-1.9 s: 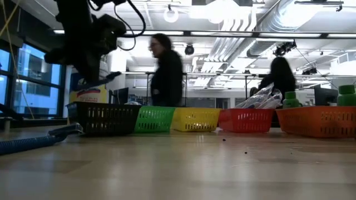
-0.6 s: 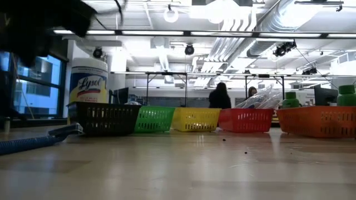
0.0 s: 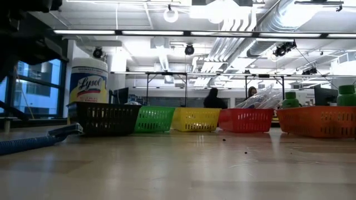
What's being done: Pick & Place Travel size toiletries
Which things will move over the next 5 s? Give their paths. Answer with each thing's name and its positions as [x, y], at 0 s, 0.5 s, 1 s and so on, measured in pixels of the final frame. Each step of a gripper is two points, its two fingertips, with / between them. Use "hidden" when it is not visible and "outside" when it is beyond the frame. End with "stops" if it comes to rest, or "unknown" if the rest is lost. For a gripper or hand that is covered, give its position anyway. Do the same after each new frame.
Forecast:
blue disposable razor: hidden hidden hidden hidden hidden [62, 27] [107, 58] [109, 83] hidden hidden hidden
robot's left gripper: outside outside outside outside outside [65, 31]/[62, 29] [118, 61]/[116, 60] [106, 99]/[104, 98] [115, 105]/[109, 105] [95, 83]/[91, 77] [72, 82]/[91, 73]

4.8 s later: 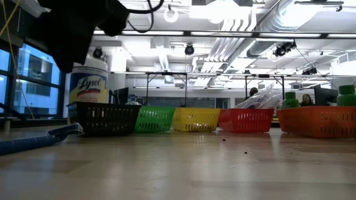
blue disposable razor: [39, 140] [39, 140] [39, 140] [39, 140] [39, 140] [42, 142] [49, 128] [67, 62] hidden hidden hidden
robot's left gripper: [69, 75]/[80, 66] [49, 118]/[73, 116] [31, 141]/[56, 142] [26, 142]/[41, 143] [24, 152]/[51, 154] [19, 160]/[39, 161] [15, 146]/[18, 146] [67, 69]/[68, 68] [104, 81]/[103, 81] [103, 93]/[98, 92] [105, 77]/[100, 75]

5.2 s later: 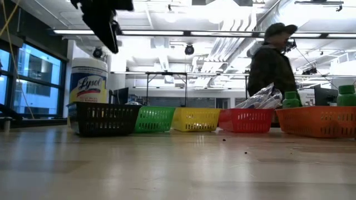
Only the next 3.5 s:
robot's left gripper: [117, 57]/[114, 54] [88, 39]/[88, 34] [75, 40]/[75, 35] [86, 59]/[88, 54] [83, 69]/[86, 65] stops
robot's right gripper: outside outside [242, 5]/[242, 21] [255, 30]/[253, 44] [248, 49]/[247, 56] [247, 51]/[247, 58] [246, 56]/[246, 62] [246, 56]/[246, 62]

